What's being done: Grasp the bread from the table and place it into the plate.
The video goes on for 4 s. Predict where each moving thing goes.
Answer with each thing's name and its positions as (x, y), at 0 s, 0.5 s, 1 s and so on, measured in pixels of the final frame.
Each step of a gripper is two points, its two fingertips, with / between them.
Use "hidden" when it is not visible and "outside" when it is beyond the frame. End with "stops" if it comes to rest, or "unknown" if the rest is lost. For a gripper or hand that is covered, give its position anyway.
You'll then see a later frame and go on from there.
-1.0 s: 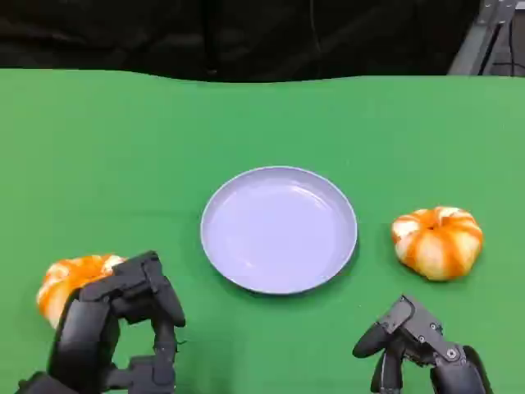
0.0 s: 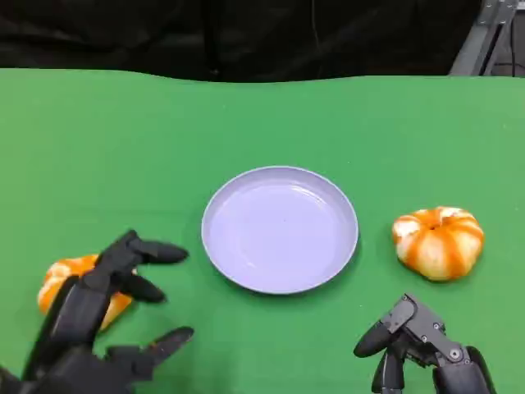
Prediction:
orange striped bread bun: (85, 292) (89, 291) (82, 291) (111, 267) (181, 227) (248, 236) (276, 242) (278, 247) (280, 251)
left gripper: (192, 332)/(187, 254) (135, 322)/(145, 220) (100, 322)/(105, 269) (120, 294)/(141, 244) (188, 254)/(214, 199) (252, 250)/(293, 182) (253, 261)/(296, 202) (212, 282)/(249, 248) (171, 303)/(202, 294)
right gripper: (395, 345)/(357, 354) (393, 345)/(353, 354) (393, 345)/(354, 354) (391, 345)/(353, 354) (384, 346)/(345, 354) (384, 349)/(346, 357) (385, 352)/(347, 359) (387, 354)/(350, 361) (388, 355)/(352, 363)

